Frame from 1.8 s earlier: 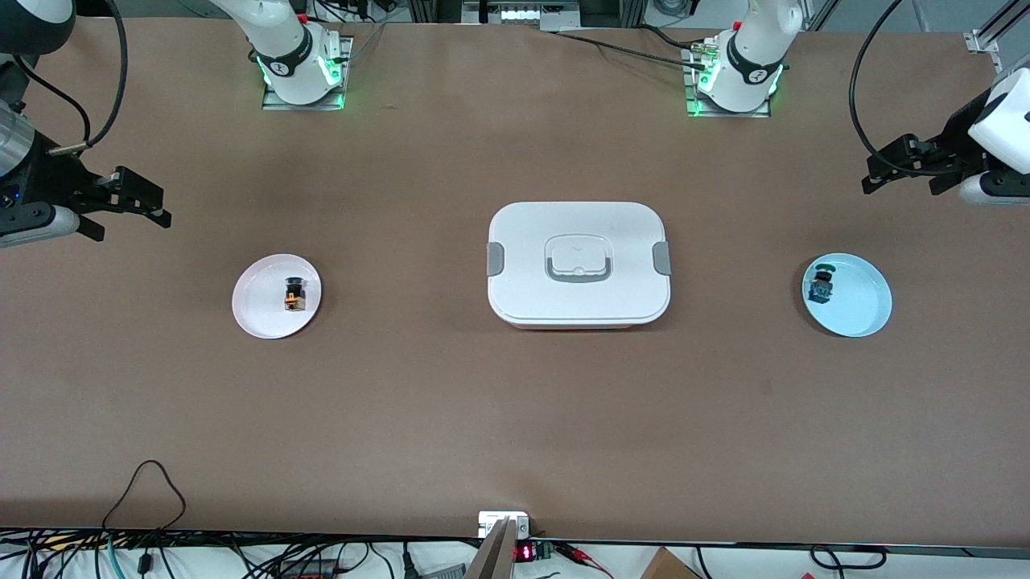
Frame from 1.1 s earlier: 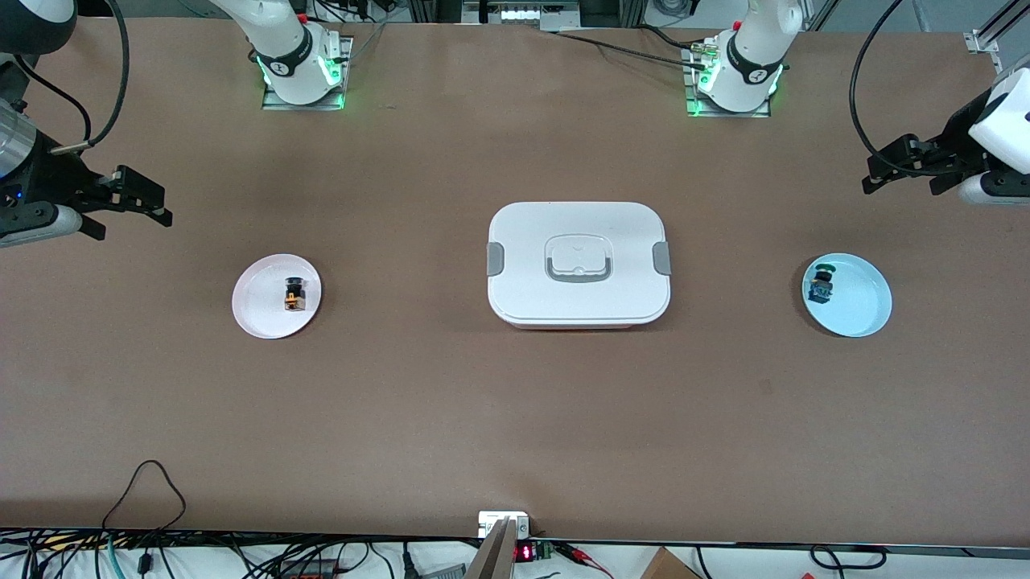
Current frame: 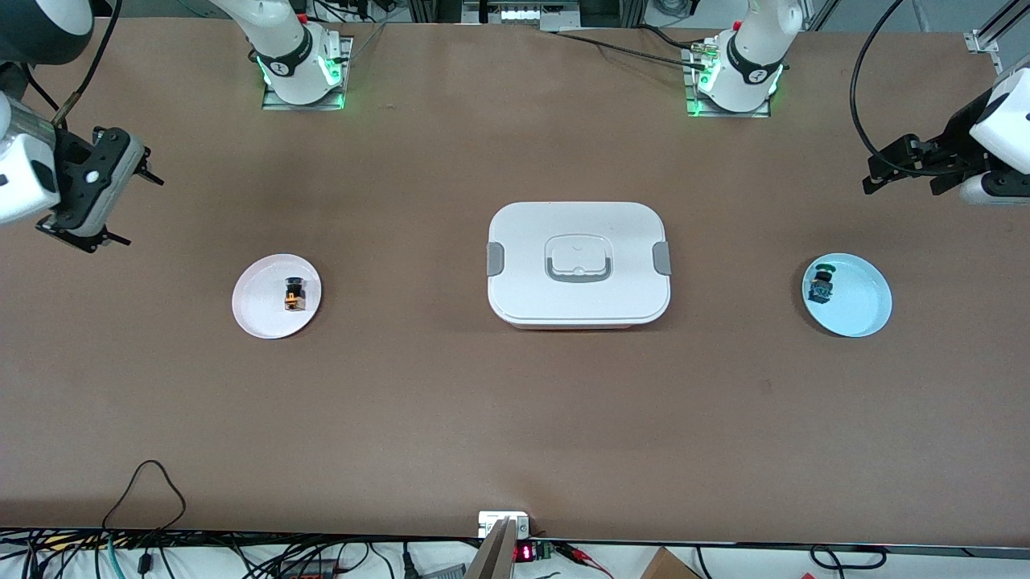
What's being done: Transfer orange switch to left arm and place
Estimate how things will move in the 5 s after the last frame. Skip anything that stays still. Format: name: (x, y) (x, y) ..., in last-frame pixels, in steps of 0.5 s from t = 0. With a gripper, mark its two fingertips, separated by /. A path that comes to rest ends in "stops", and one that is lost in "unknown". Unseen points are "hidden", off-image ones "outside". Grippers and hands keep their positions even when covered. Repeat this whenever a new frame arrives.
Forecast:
robot's right gripper: (125, 240)/(156, 186) (168, 251)/(176, 194) (215, 268)/(215, 215) (261, 290)/(260, 245) (285, 303)/(282, 262) (293, 308)/(288, 268) (293, 310)/(290, 271) stops

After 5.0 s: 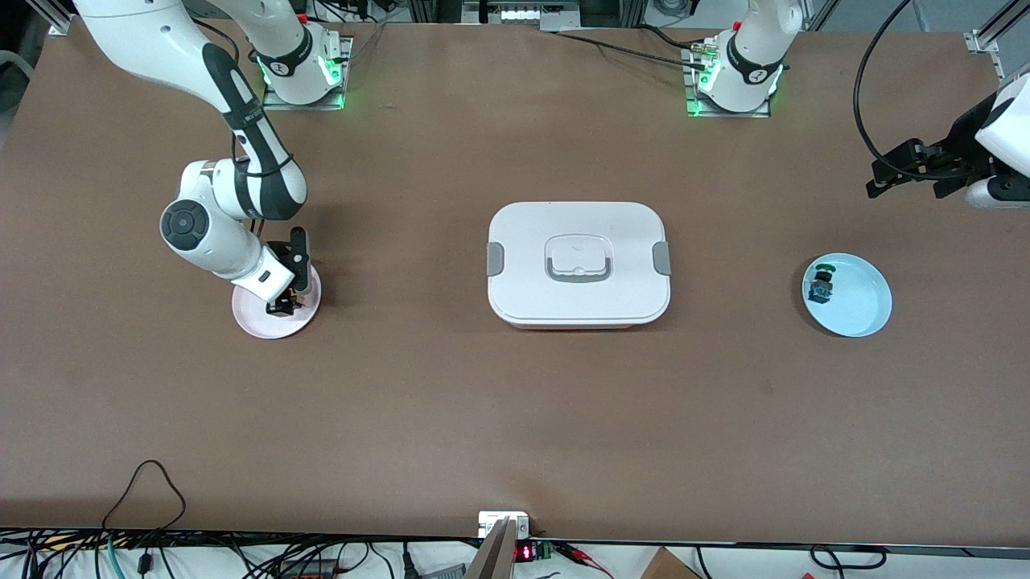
orange and black switch: (293, 291) (258, 273) (210, 243) (177, 216) (209, 206) (275, 209) (339, 217) (418, 220) (496, 224) (547, 232) (565, 241)
robot's left gripper: (870, 192)/(932, 193) (869, 192)/(931, 193) (854, 192)/(915, 195) (808, 181)/(865, 189) (780, 184)/(831, 194) (762, 181)/(806, 198) (743, 169)/(770, 193) (723, 175)/(733, 200) (688, 194)/(689, 216) (632, 217)/(635, 237) (625, 244)/(621, 260)
robot's right gripper: (294, 307)/(293, 277) (272, 287)/(271, 254) (215, 263)/(215, 224) (166, 229)/(168, 185) (211, 226)/(211, 182) (294, 232)/(289, 186) (335, 239)/(327, 191) (419, 250)/(414, 202) (518, 244)/(516, 196) (562, 257)/(562, 211) (571, 264)/(572, 219)

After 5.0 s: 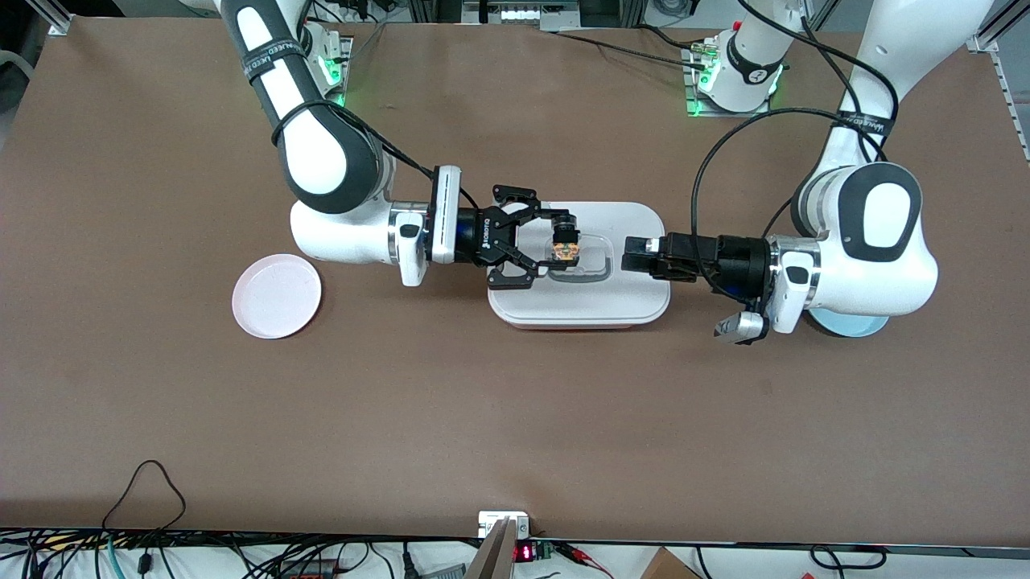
orange and black switch: (565, 241) (565, 241) (562, 243) (562, 243) (562, 243) (562, 243) (563, 243) (563, 243) (566, 239) (615, 240) (677, 237)
robot's left gripper: (625, 246)/(620, 262) (601, 259)/(597, 272) (565, 241)/(565, 254) (561, 235)/(561, 248) (561, 235)/(561, 248) (555, 233)/(555, 244) (556, 233)/(555, 240) (555, 233)/(554, 240) (557, 228)/(556, 236) (601, 230)/(597, 238) (672, 227)/(668, 234)
robot's right gripper: (571, 264)/(572, 219) (570, 265)/(571, 219) (569, 266)/(570, 221) (569, 266)/(570, 221) (567, 268)/(569, 222) (567, 268)/(569, 222) (570, 267)/(571, 221) (565, 270)/(567, 221) (486, 300)/(488, 237) (387, 265)/(378, 203) (298, 232)/(283, 174)

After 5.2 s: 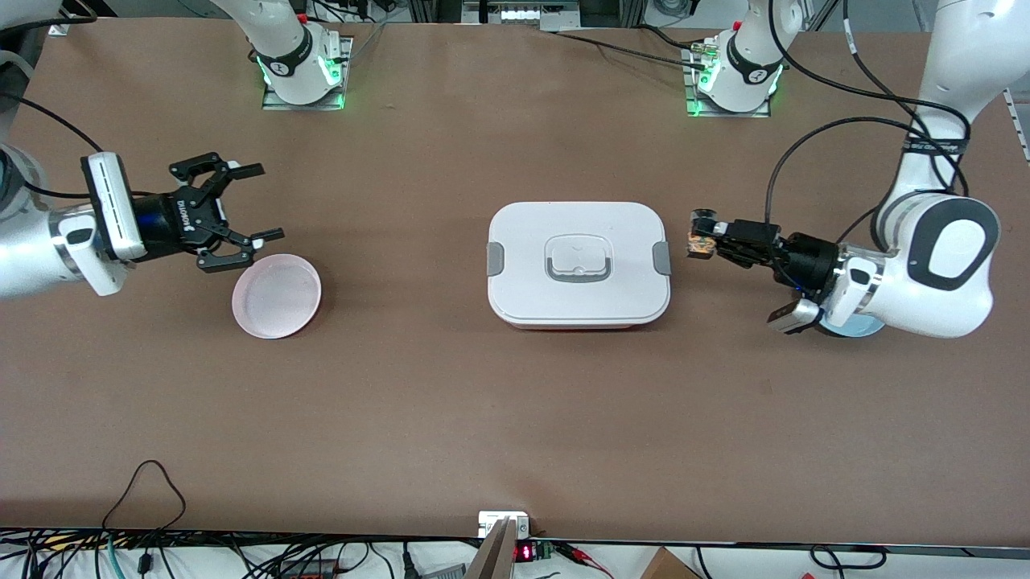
orange and black switch: (702, 235) (766, 234) (828, 240) (860, 245) (894, 259) (951, 292) (946, 306) (922, 307) (902, 305) (880, 302) (870, 300)
robot's left gripper: (696, 224)/(693, 231) (758, 224)/(758, 231) (818, 232)/(826, 237) (850, 235)/(860, 243) (888, 246)/(898, 260) (958, 282)/(966, 302) (950, 296)/(955, 315) (926, 299)/(929, 316) (907, 298)/(910, 315) (882, 294)/(884, 310) (872, 290)/(874, 305)
robot's right gripper: (285, 230)/(267, 171) (176, 230)/(172, 168) (92, 218)/(121, 165) (65, 185)/(122, 148) (22, 166)/(90, 150) (60, 180)/(124, 166) (104, 207)/(168, 192) (111, 203)/(175, 193) (99, 212)/(165, 203) (82, 214)/(149, 204) (82, 214)/(149, 204)

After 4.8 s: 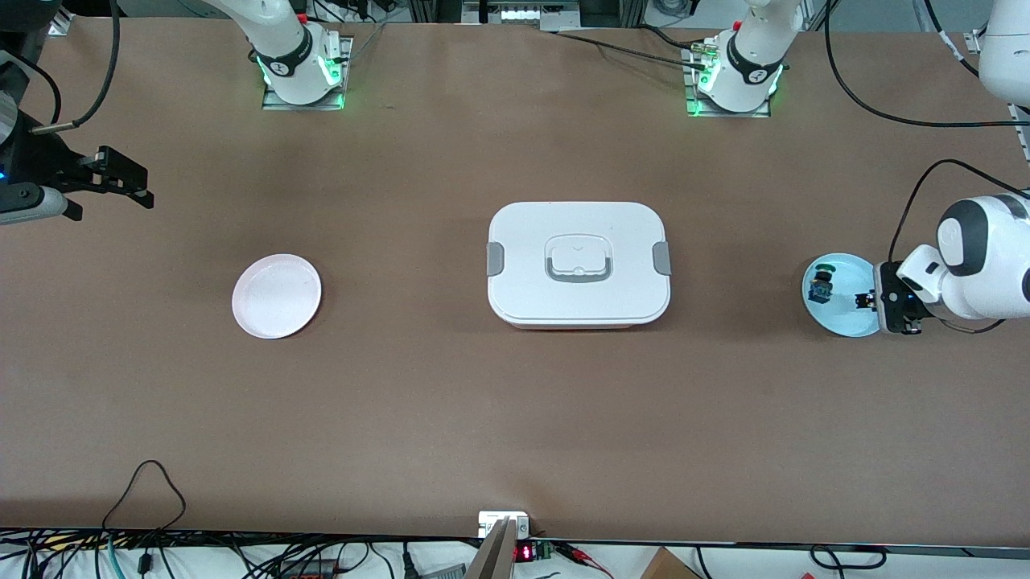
robot's left gripper: (875, 293)/(877, 309) (871, 290)/(873, 306) (862, 289)/(865, 304) (862, 289)/(865, 303) (871, 278)/(877, 310) (879, 273)/(887, 314) (893, 258)/(897, 302) (912, 236)/(924, 287) (902, 208)/(938, 254) (853, 188)/(915, 212) (852, 189)/(919, 203)

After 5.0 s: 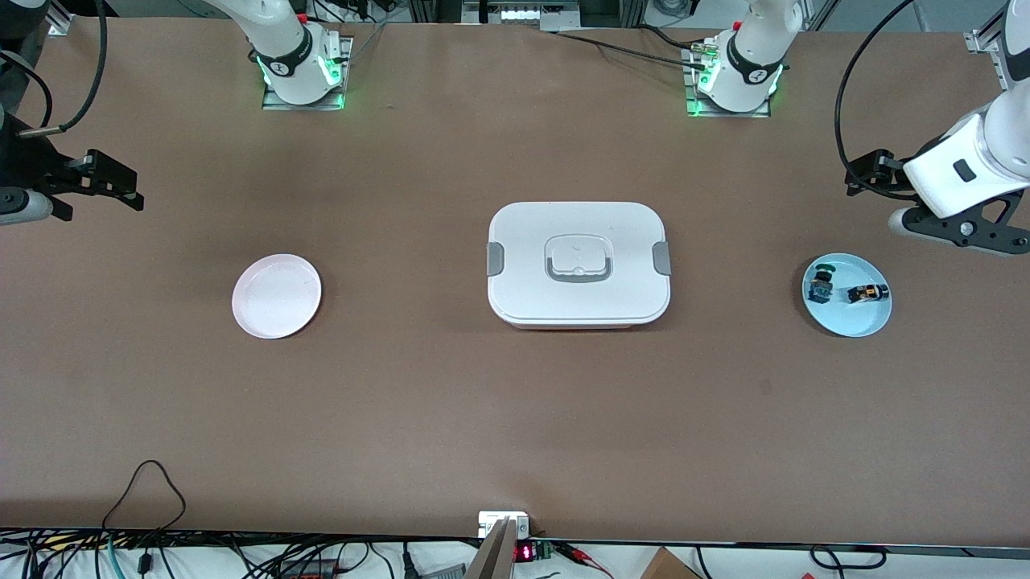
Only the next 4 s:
robot's left gripper: (852, 189)/(919, 204) (871, 185)/(938, 196) (893, 209)/(962, 216) (902, 195)/(964, 197) (883, 199)/(946, 200) (894, 193)/(958, 192) (882, 200)/(944, 199) stops

